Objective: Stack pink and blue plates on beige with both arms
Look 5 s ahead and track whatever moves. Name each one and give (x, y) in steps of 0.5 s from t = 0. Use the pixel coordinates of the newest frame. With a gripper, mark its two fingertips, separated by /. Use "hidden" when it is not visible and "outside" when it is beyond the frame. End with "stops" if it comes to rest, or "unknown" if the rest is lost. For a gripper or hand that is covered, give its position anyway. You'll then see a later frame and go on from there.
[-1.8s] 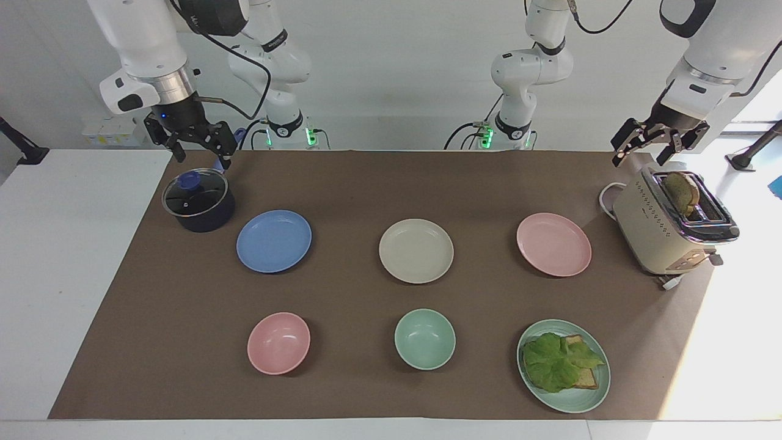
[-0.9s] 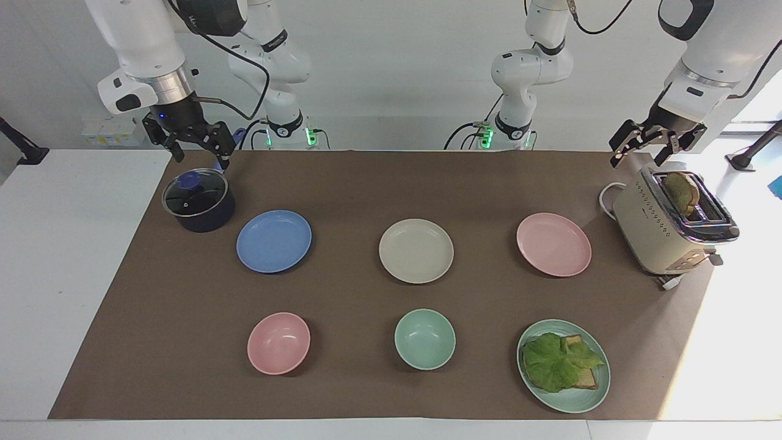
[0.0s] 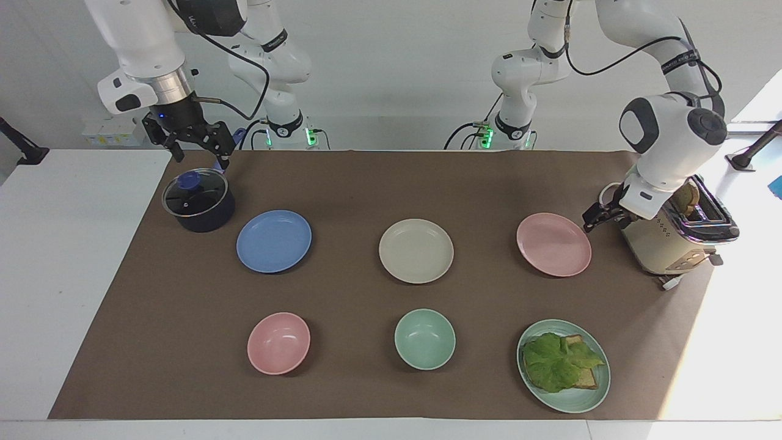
pink plate: (553, 244) (553, 244) (553, 244) (552, 242) (516, 232) (455, 237) (418, 247) stops
robot's left gripper: (589, 229)/(621, 225) (577, 248)/(606, 243) (577, 247)/(597, 243) (585, 239)/(587, 239) (566, 217)/(568, 216) (478, 220)/(480, 220) (448, 232)/(456, 231) (474, 243)/(503, 236) (574, 221)/(609, 216) (601, 195)/(643, 193) (601, 193)/(642, 191)
robot's right gripper: (182, 159)/(224, 166) (181, 159)/(223, 166) (181, 159)/(223, 166) (181, 159)/(223, 166) (181, 159)/(223, 166) (182, 159)/(224, 166) (182, 159)/(224, 165) (178, 160)/(220, 167) (191, 192)/(230, 199) (215, 232)/(250, 238) (223, 243)/(257, 243)

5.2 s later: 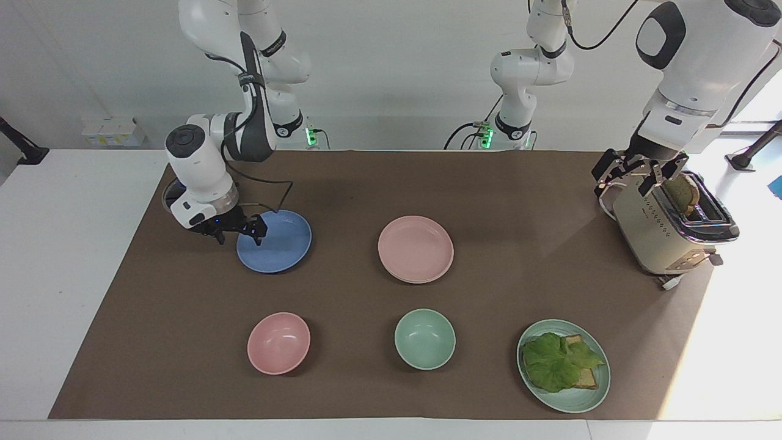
blue plate: (274, 241) (274, 241) (274, 241) (280, 245) (308, 240) (384, 240) (407, 244) (414, 246) stops
robot's right gripper: (221, 242)/(254, 243) (230, 243)/(255, 243) (234, 245)/(246, 244) (245, 247)/(246, 246) (275, 240)/(276, 240) (350, 237)/(352, 237) (377, 243)/(378, 243) (368, 246)/(384, 246) (342, 240)/(377, 242) (249, 213)/(284, 220) (176, 169)/(216, 178)

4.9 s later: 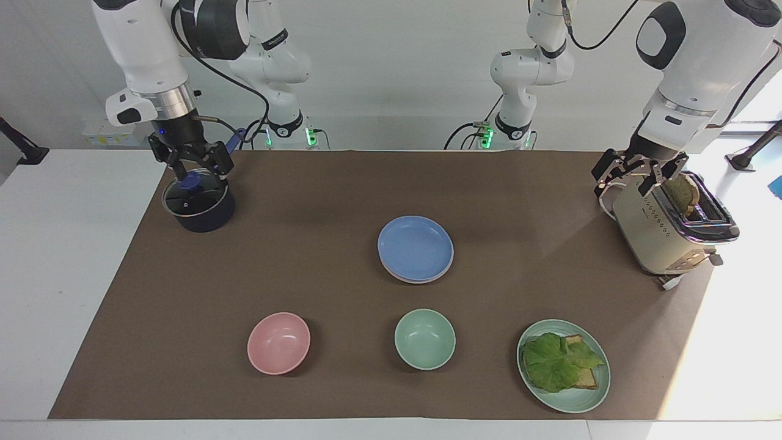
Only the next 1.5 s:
robot's right gripper: (185, 179)/(223, 187) (170, 150)/(212, 160) (180, 156)/(222, 164) (183, 152)/(225, 159)

